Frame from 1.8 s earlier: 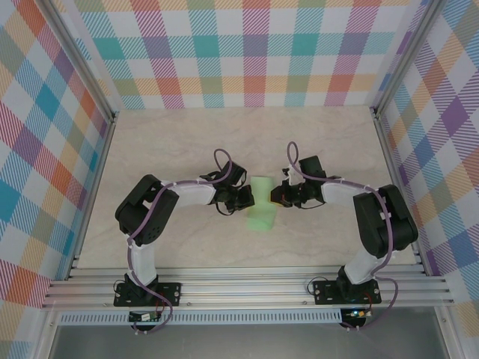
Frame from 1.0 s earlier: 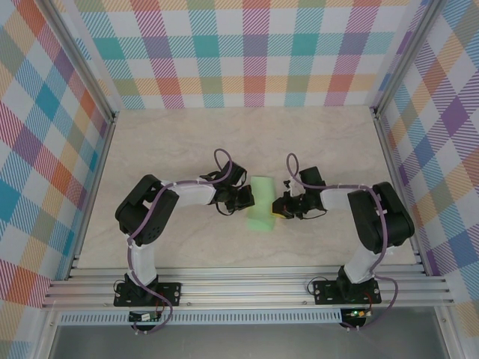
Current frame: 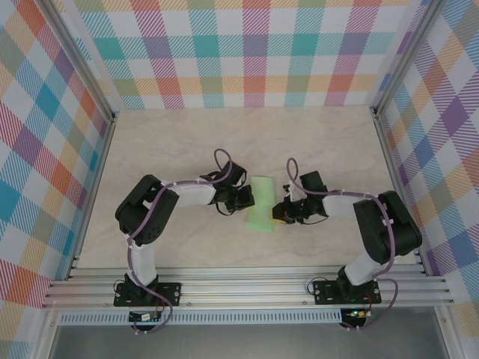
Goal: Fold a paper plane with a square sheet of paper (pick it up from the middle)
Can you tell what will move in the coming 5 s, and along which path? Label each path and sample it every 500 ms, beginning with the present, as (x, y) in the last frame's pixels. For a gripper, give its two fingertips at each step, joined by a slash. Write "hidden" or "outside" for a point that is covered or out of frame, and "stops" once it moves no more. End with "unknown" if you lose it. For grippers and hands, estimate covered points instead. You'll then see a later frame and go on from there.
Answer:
robot's right gripper: (270, 217)/(271, 218) (269, 224)/(270, 224) (269, 220)/(269, 221) (269, 229)/(270, 229) (267, 228)/(268, 228) (269, 221)/(270, 221) (270, 199)/(270, 199) (271, 201)/(271, 201) (270, 193)/(270, 193) stops

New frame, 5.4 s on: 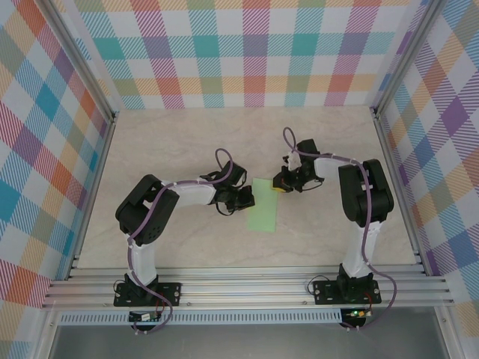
robot's right gripper: (272, 187)/(272, 188) (271, 186)/(271, 186) (272, 177)/(273, 177) (273, 182)/(273, 182) (275, 181)/(277, 182) (270, 206)/(271, 207) (267, 224)/(268, 225) (268, 229)/(269, 230) (276, 204)/(283, 208) (270, 201)/(277, 206) (268, 204)/(275, 209)

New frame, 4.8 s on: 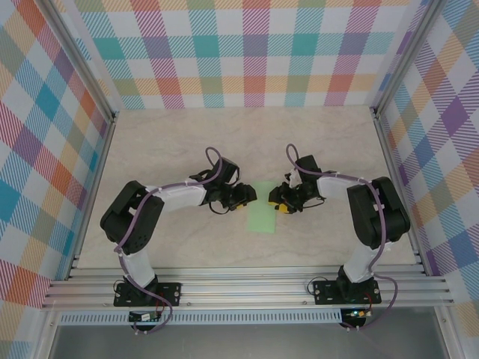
robot's left gripper: (246, 203)/(255, 199) (245, 205)/(255, 200) (245, 208)/(256, 203) (245, 208)/(256, 202) (245, 208)/(256, 202) (241, 215)/(253, 209) (244, 220)/(255, 214) (244, 222)/(255, 217) (247, 224)/(257, 219) (250, 222)/(259, 217) (249, 220)/(259, 215)

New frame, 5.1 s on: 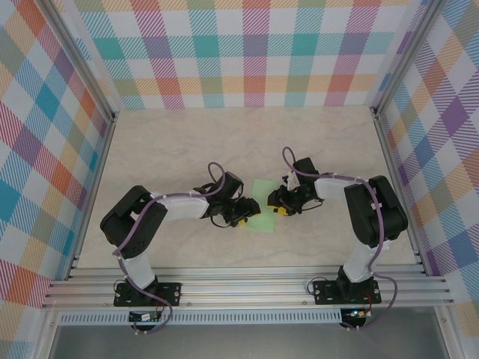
robot's left gripper: (248, 220)/(259, 214) (249, 218)/(260, 211) (251, 217)/(260, 210) (252, 213)/(261, 206) (251, 210)/(256, 207) (253, 208)/(257, 206) (254, 208)/(259, 203) (256, 207)/(260, 203) (256, 207)/(260, 203) (255, 206)/(259, 202) (239, 206)/(252, 197)
robot's right gripper: (267, 207)/(274, 211) (267, 207)/(274, 211) (267, 207)/(274, 211) (267, 207)/(274, 211) (267, 204)/(275, 209) (268, 209)/(278, 212) (255, 224)/(268, 221) (248, 226)/(262, 221) (249, 224)/(259, 219) (258, 219)/(258, 219) (263, 213)/(263, 213)

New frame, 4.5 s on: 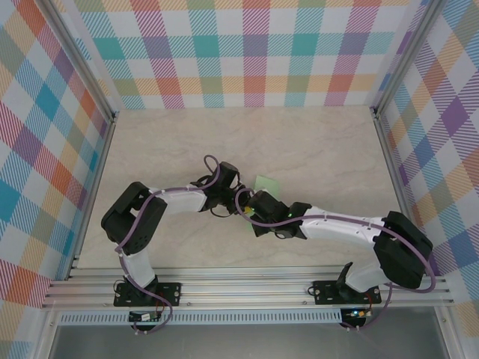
robot's left gripper: (255, 206)/(259, 202) (239, 206)/(251, 198) (246, 216)/(250, 215) (248, 223)/(251, 222) (239, 223)/(242, 222) stops
robot's right gripper: (258, 219)/(258, 219) (263, 213)/(263, 213) (266, 213)/(266, 213) (267, 214)/(267, 214) (262, 215)/(262, 215) (264, 216)/(264, 216) (265, 215)/(265, 215) stops

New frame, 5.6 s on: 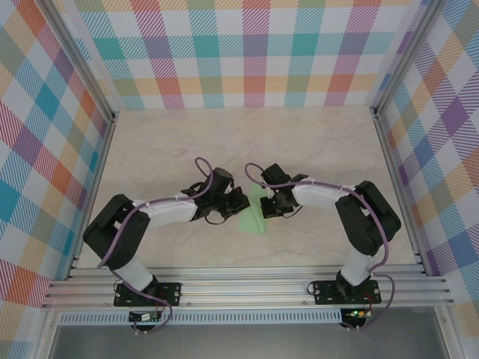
robot's right gripper: (267, 213)/(267, 213) (267, 214)/(267, 214) (266, 214)/(268, 213) (262, 210)/(265, 210) (256, 222)/(256, 222) (255, 225)/(255, 225) (257, 227)/(258, 227) (258, 229)/(259, 229) (254, 225)/(255, 225) (255, 230)/(256, 231) (258, 233)/(258, 234)

